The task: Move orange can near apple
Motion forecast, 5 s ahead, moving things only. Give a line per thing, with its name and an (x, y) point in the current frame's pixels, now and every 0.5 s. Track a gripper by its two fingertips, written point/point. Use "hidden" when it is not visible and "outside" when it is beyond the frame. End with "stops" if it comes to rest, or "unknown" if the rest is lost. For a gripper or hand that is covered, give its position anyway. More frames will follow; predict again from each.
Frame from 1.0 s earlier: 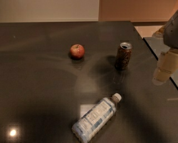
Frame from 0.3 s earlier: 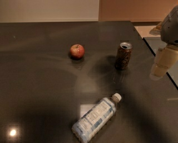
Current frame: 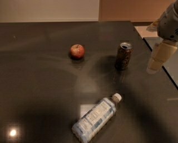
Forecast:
orange soda can: (123, 56) (123, 56) (123, 56) (123, 56) (123, 56) (123, 56) (123, 56) (121, 55) (114, 50) (106, 48) (98, 46)
robot gripper: (151, 72)/(148, 29) (146, 66)/(144, 27) (137, 61)/(135, 27) (132, 61)/(132, 31) (129, 62)/(130, 34) (127, 63)/(128, 38) (125, 59)/(125, 44) (122, 57)/(123, 43) (115, 52)/(116, 37) (107, 50)/(108, 36) (99, 48)/(100, 34)

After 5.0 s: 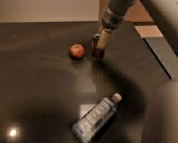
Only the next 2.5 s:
orange soda can: (98, 46) (97, 48) (95, 50) (94, 51) (93, 50) (93, 49)
robot gripper: (99, 48)/(100, 34) (98, 49)/(98, 36) (96, 50)/(96, 37) (95, 52)/(94, 39) (95, 54)/(94, 35) (96, 56)/(93, 31)

